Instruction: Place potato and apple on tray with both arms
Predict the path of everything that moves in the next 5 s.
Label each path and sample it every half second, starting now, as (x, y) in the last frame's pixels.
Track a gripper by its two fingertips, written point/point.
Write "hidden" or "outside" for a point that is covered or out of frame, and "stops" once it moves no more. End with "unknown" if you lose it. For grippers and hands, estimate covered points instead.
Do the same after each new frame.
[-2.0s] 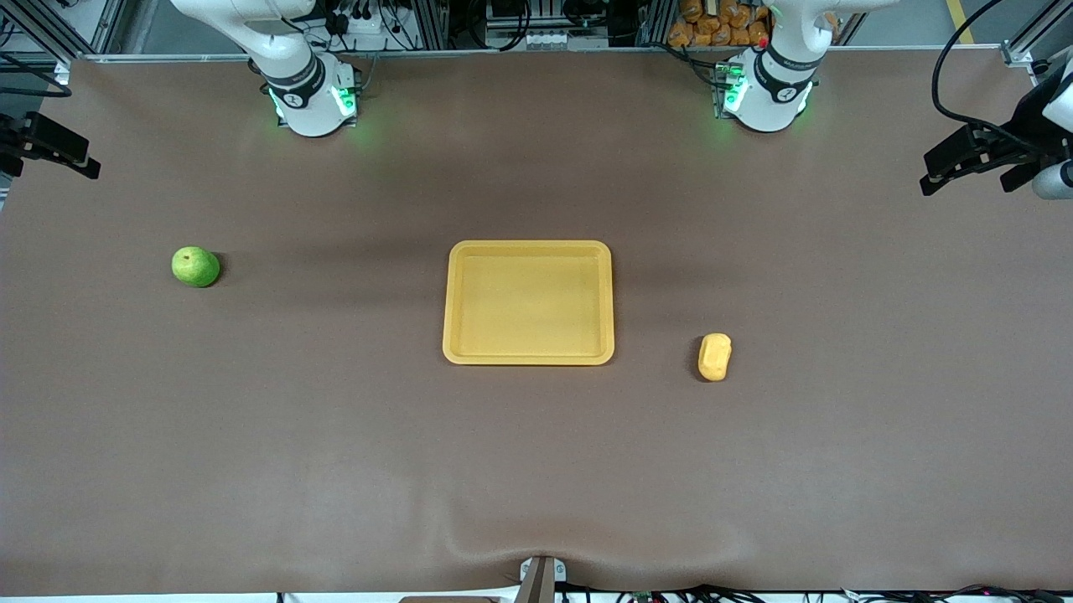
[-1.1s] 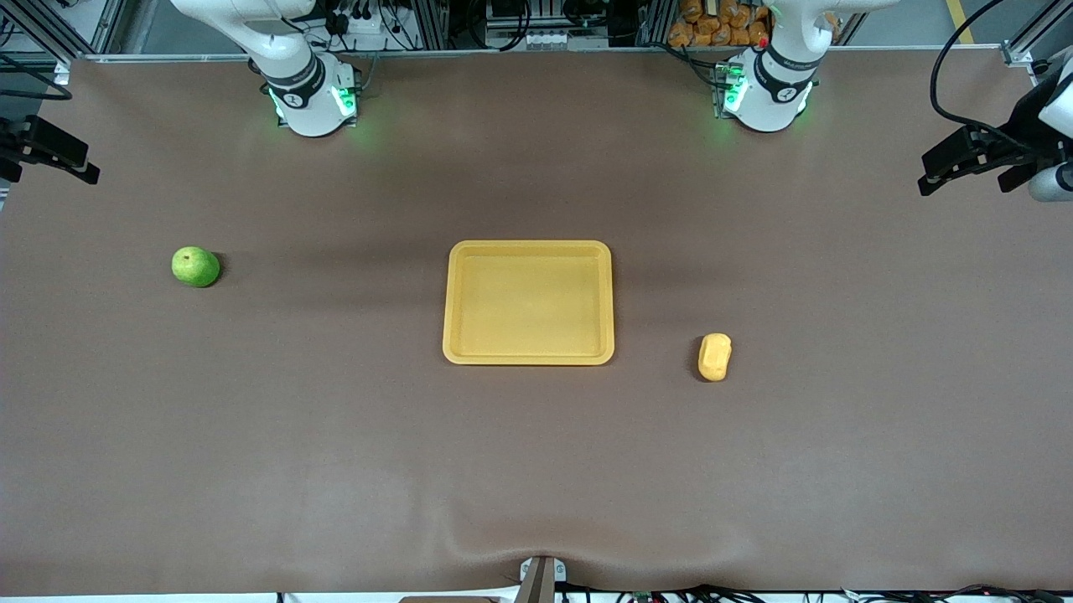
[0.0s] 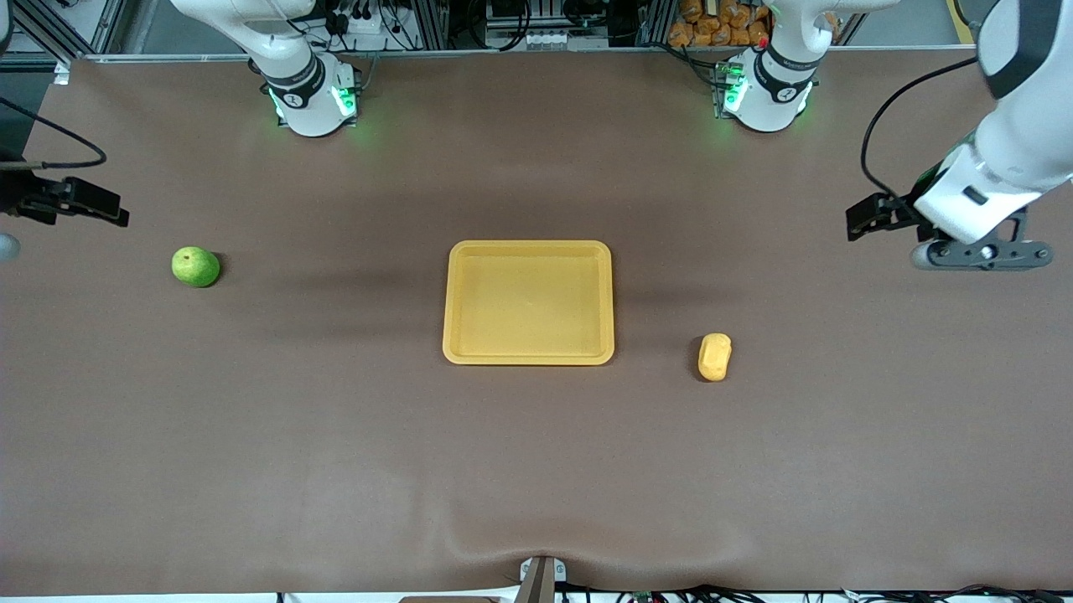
robot's left gripper: (856, 239)/(922, 239) (807, 271)/(866, 274) (763, 301)/(817, 308) (730, 322)/(779, 329) (708, 339)/(750, 344) (702, 353)/(738, 358) (703, 357)/(737, 363) (701, 357)/(731, 363) (703, 358)/(726, 362) stops
robot's right gripper: (59, 218)/(126, 220) (85, 248)/(147, 250) (103, 264)/(160, 268) (100, 266)/(154, 270) (110, 270)/(159, 273) (121, 277)/(167, 279) (133, 278)/(178, 278) (146, 277)/(189, 277) (155, 274)/(197, 273) (160, 270)/(201, 270) (166, 269)/(206, 269)

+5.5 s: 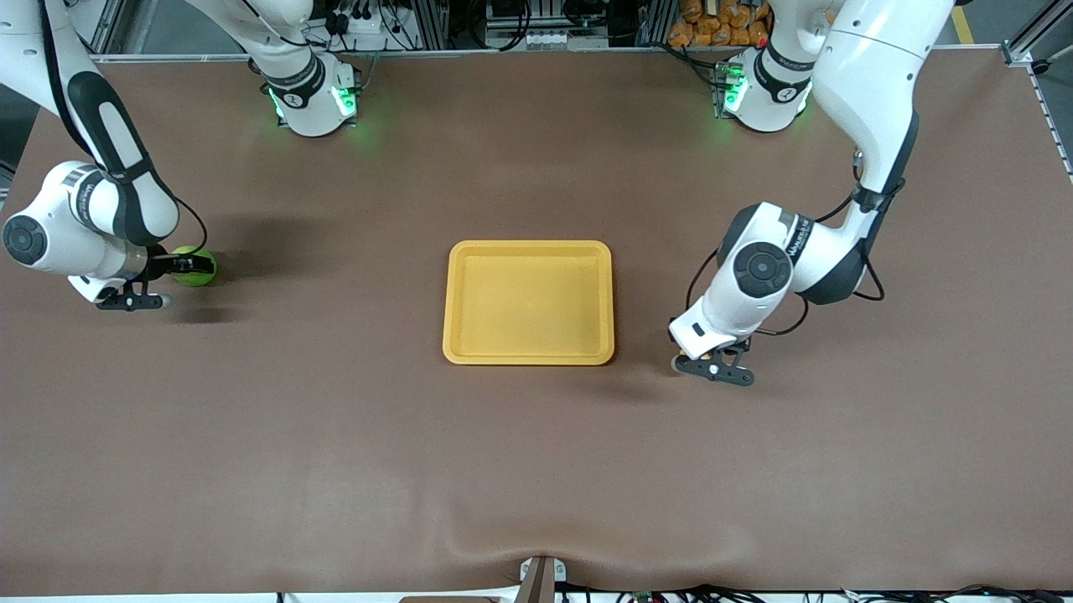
green apple: (194, 266) (184, 266) (171, 269) (178, 275) (193, 282) (208, 289) (248, 286) (295, 280) (348, 273) (394, 273) (437, 276)
robot's left gripper: (687, 349)/(710, 354) (659, 343)/(683, 346) (634, 336)/(659, 338) (605, 329)/(629, 330) (582, 321)/(605, 321) (575, 314)/(597, 314) (572, 314)/(608, 313) (587, 323)/(635, 318) (674, 329)/(731, 322) (760, 314)/(823, 302) (831, 286)/(899, 275)
robot's right gripper: (173, 269)/(208, 268) (171, 268)/(204, 266) (158, 275)/(194, 271) (135, 283)/(174, 277) (146, 293)/(187, 286) (188, 296)/(229, 292) (231, 290)/(271, 290) (277, 282)/(317, 286) (325, 272)/(364, 281) (375, 270)/(413, 281) (418, 276)/(453, 290)

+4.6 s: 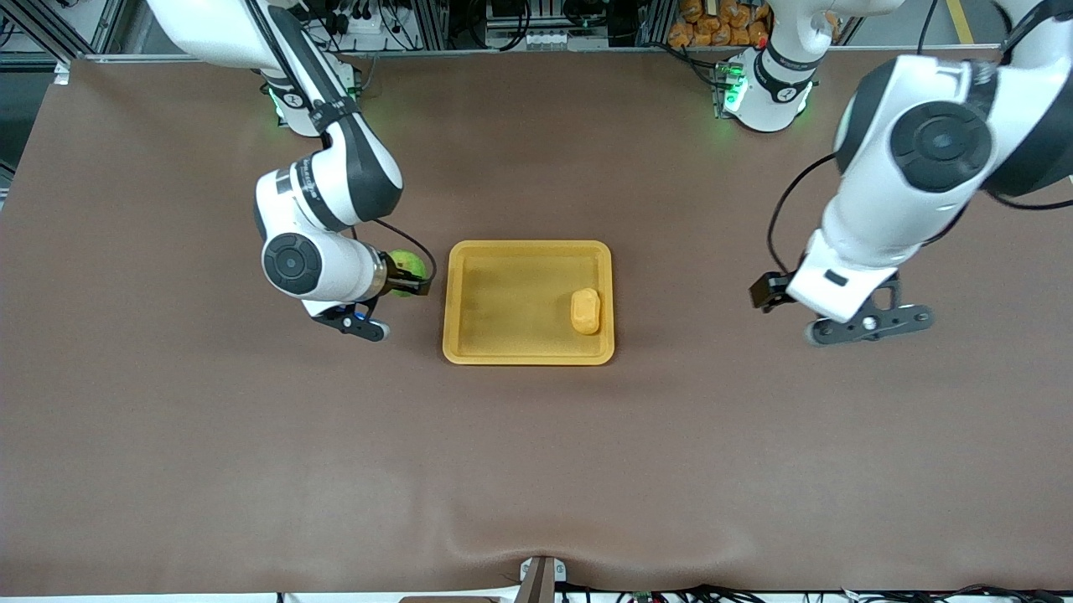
green apple: (404, 273) (446, 277) (472, 285) (484, 292) stops
robot's left gripper: (776, 308)/(840, 297) (839, 277)/(908, 266) (895, 237)/(968, 232) (936, 217)/(1013, 213) (939, 213)/(1016, 209) (945, 204)/(1024, 199) (941, 198)/(1020, 195) (942, 182)/(1021, 179) (938, 169)/(1018, 168) (932, 169)/(1010, 168) (924, 168)/(1000, 168)
robot's right gripper: (386, 271)/(423, 283) (429, 276)/(463, 291) (454, 282)/(485, 299) (471, 287)/(501, 304) (469, 288)/(499, 306) (463, 287)/(499, 308) (456, 284)/(494, 306) (440, 286)/(481, 310) (390, 292)/(434, 320) (338, 293)/(381, 325) (261, 269)/(308, 301)

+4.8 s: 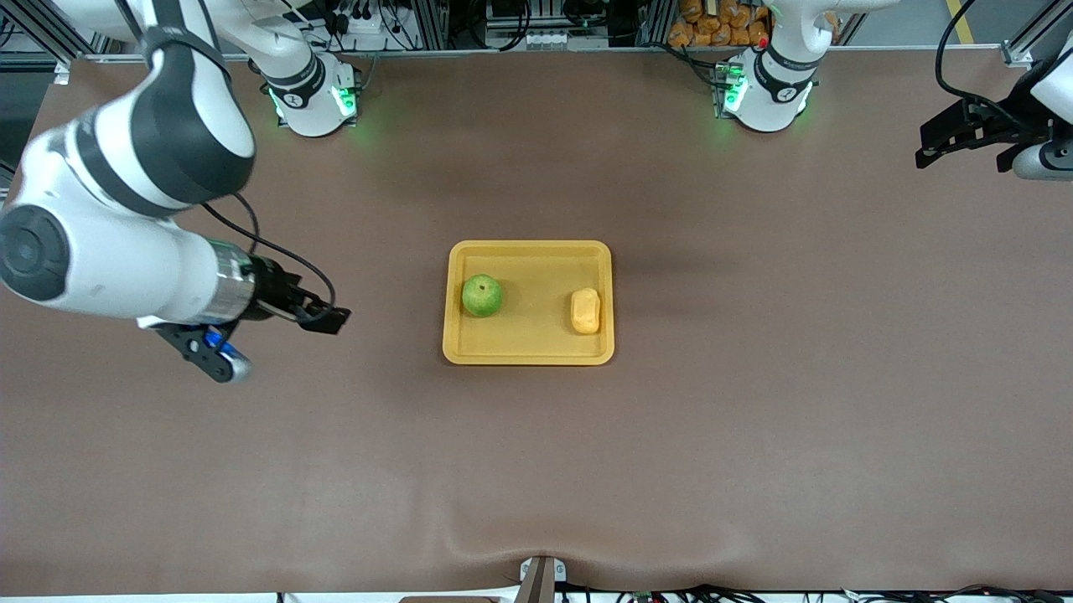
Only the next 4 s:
robot's right gripper: (300, 282)/(346, 314) (224, 256)/(271, 288) (136, 221)/(189, 244) (71, 197)/(136, 208) (44, 184)/(112, 189) (51, 168)/(120, 174) (37, 170)/(110, 175) stops

